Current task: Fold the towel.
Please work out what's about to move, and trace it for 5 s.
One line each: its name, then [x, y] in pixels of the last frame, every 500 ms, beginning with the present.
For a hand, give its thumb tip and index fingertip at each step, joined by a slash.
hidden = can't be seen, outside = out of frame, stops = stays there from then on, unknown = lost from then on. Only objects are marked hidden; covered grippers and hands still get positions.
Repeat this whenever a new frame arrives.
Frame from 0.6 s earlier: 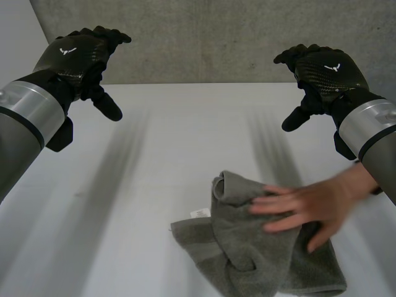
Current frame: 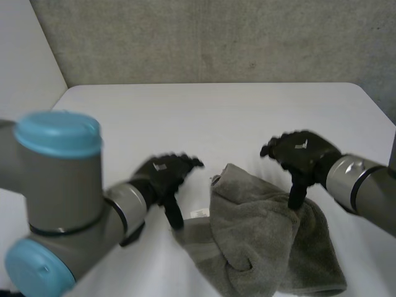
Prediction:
gray towel: [263, 239] [270, 232] [267, 207] [220, 114] [197, 206] [200, 218] [198, 219] [198, 218] [198, 221] [197, 212] [194, 196]
left robot hand: [178, 227]/[202, 165] [213, 247]/[224, 188] [226, 243]/[229, 192] [155, 142]/[164, 122] [137, 235]/[147, 217] [145, 224]/[159, 199] [173, 187]/[192, 151] [176, 161]/[190, 138] [157, 162]/[170, 143] [144, 145]/[157, 126] [137, 111]/[150, 93]
right robot hand: [294, 206]/[262, 155] [285, 192]/[265, 158] [273, 168]/[263, 147] [254, 102]/[243, 80] [254, 220]/[236, 201] [267, 235]/[246, 209] [282, 222]/[259, 184] [287, 209]/[264, 167] [260, 205]/[235, 164] [242, 192]/[218, 151] [235, 172]/[212, 129]

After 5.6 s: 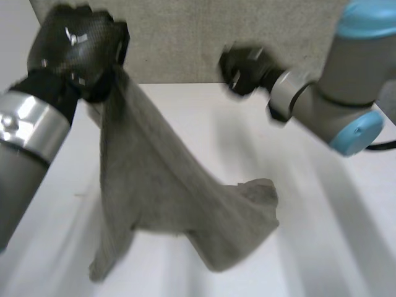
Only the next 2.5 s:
gray towel: [170, 181] [174, 136] [185, 181] [182, 197] [176, 204] [172, 212]
left robot hand: [110, 81]/[120, 64] [130, 43]/[140, 29] [125, 163]/[136, 145] [119, 202]/[128, 170] [111, 213]/[118, 163] [108, 233]/[117, 195]
right robot hand: [233, 90]/[223, 77] [241, 119]/[227, 64] [261, 202]/[238, 155] [255, 200]/[229, 154] [241, 181]/[213, 135] [248, 215]/[218, 172]

